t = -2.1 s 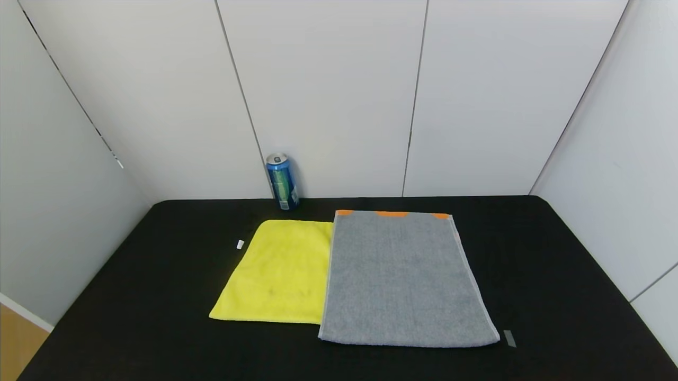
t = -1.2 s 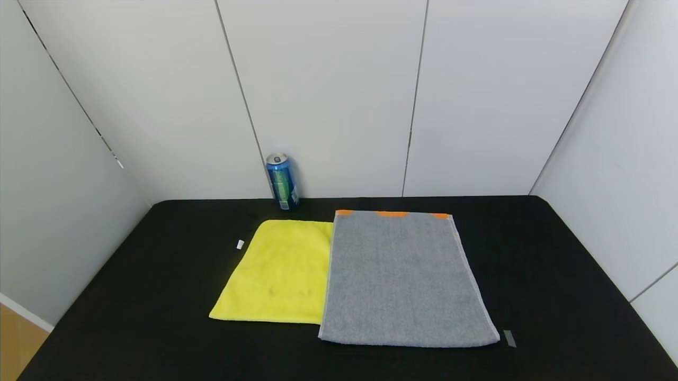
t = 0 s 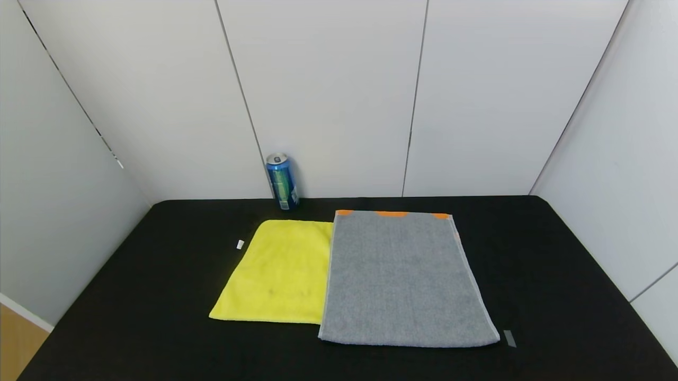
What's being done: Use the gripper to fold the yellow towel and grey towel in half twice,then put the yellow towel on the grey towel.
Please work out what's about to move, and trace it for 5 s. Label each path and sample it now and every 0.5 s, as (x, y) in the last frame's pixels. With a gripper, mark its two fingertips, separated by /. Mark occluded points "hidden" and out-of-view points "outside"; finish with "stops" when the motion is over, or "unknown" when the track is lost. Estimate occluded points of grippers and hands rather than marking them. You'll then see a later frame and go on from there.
robot's left gripper: outside outside outside/(30, 322) (110, 218)/(172, 233) (237, 219)/(282, 227) (293, 256)/(334, 260) (302, 280)/(341, 285) (314, 294)/(340, 299) (330, 306)/(332, 306) (328, 308)/(337, 310) (318, 306)/(346, 314)
robot's right gripper: outside outside outside (648, 245)/outside (544, 227)/(591, 231) (505, 259)/(543, 265) (495, 273)/(531, 280) (489, 282)/(525, 289) (489, 285)/(525, 292) (485, 287)/(521, 293) (483, 291)/(519, 297)

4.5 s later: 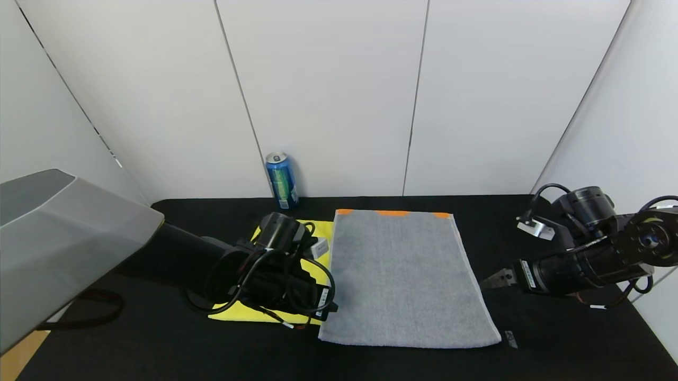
robot's left gripper: (329, 307)/(335, 309) (319, 306)/(345, 313) (312, 313)/(346, 323) (312, 319)/(350, 331) (318, 325)/(357, 340) (318, 326)/(358, 342) (324, 329)/(352, 341) (337, 336)/(339, 337) stops
robot's right gripper: (485, 287)/(521, 293) (483, 291)/(519, 296) (482, 294)/(518, 299) (481, 296)/(517, 301) (480, 296)/(516, 302) (480, 297)/(516, 302) (480, 296)/(516, 302) (480, 297)/(516, 303) (479, 299)/(515, 305) (471, 314)/(507, 317) (466, 321)/(502, 323)

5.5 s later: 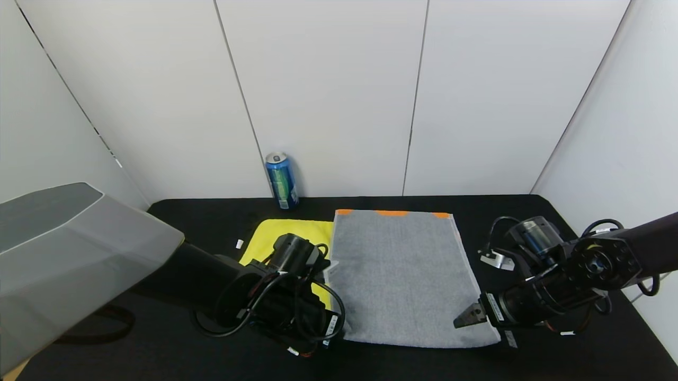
grey towel with orange trim: (403, 282) (403, 282) (403, 282) (403, 282) (403, 281) (403, 280) (402, 286) (401, 296) (402, 304) (403, 312) (400, 302)
robot's left gripper: (336, 334)/(339, 335) (336, 334)/(339, 335) (336, 333)/(339, 334) (337, 333)/(339, 334) (336, 333)/(339, 334) (335, 328)/(337, 329) (326, 334)/(328, 335) (311, 344)/(314, 346) (297, 358)/(300, 361) (293, 345)/(296, 347) (310, 315)/(313, 316)
robot's right gripper: (458, 325)/(495, 327) (458, 333)/(498, 331) (458, 335)/(495, 333) (476, 334)/(478, 334) (477, 333)/(480, 333) (484, 324)/(487, 324) (502, 327)/(504, 327) (516, 340)/(519, 340) (541, 357)/(543, 357) (534, 342)/(536, 342) (520, 320)/(523, 320)

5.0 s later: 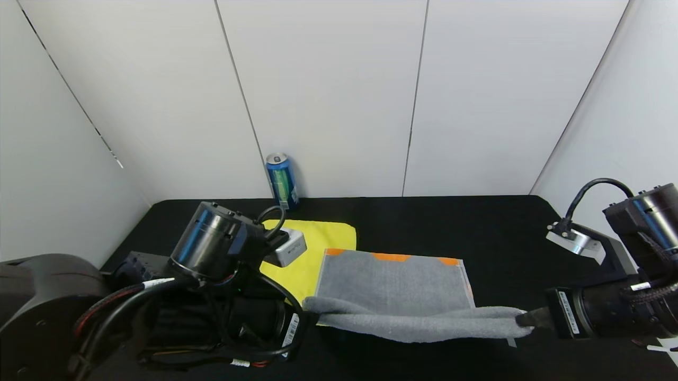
robot's left gripper: (310, 315)/(313, 316) (318, 288)/(320, 289) (322, 279)/(325, 280) (329, 270)/(331, 271) (327, 263)/(337, 267) (321, 257)/(342, 265) (308, 246)/(341, 258) (302, 244)/(337, 255) (296, 238)/(333, 248) (293, 233)/(330, 243) (292, 232)/(330, 242)
robot's right gripper: (520, 320)/(523, 320) (500, 297)/(503, 297) (488, 287)/(491, 288) (480, 279)/(482, 280) (469, 274)/(483, 276) (463, 270)/(485, 274) (462, 264)/(494, 270) (455, 277)/(489, 282) (450, 293)/(485, 297) (447, 299)/(483, 303) (441, 304)/(477, 307)

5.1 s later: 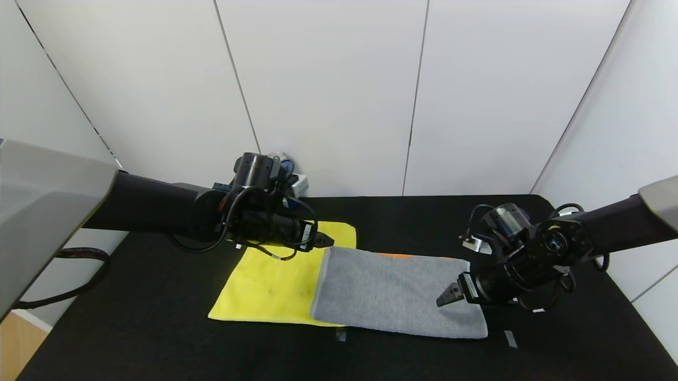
grey towel with orange trim: (398, 293) (398, 293) (398, 293) (398, 293) (404, 290) (423, 282) (445, 274) (452, 273) (444, 275) (432, 277) (424, 279)
robot's left gripper: (292, 232)/(330, 242) (291, 231)/(329, 241) (291, 231)/(329, 241) (291, 230)/(329, 240) (291, 230)/(329, 240) (291, 231)/(329, 241) (291, 230)/(329, 241) (290, 229)/(327, 239) (285, 223)/(324, 233) (279, 216)/(318, 225) (277, 214)/(316, 223)
robot's right gripper: (441, 304)/(477, 308) (440, 306)/(476, 309) (447, 309)/(468, 311) (456, 309)/(459, 309) (466, 295)/(468, 296) (490, 268)/(492, 269) (512, 251)/(515, 252) (514, 249)/(517, 250) (485, 253)/(487, 253) (448, 262)/(451, 262) (440, 266)/(443, 266)

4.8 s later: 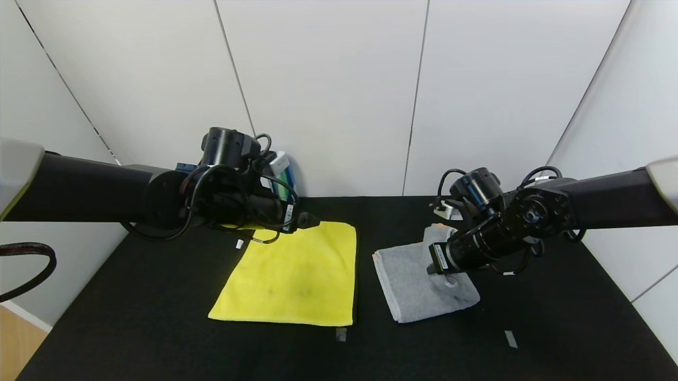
grey towel with orange trim: (426, 278) (421, 281) (417, 282) stops
robot's left gripper: (277, 214)/(317, 223) (275, 212)/(315, 221) (272, 208)/(313, 217) (271, 207)/(312, 215) (271, 207)/(312, 215) (271, 206)/(311, 215) (271, 206)/(311, 215) (271, 206)/(311, 215) (269, 204)/(310, 212) (206, 232)/(247, 236) (201, 222)/(244, 228)
robot's right gripper: (440, 266)/(443, 266) (428, 275)/(430, 275) (402, 297)/(405, 296) (402, 300)/(405, 300) (384, 303)/(409, 296) (376, 302)/(406, 293) (375, 302)/(405, 293) (375, 302)/(405, 293) (383, 275)/(423, 268) (353, 286)/(395, 278) (369, 274)/(411, 268)

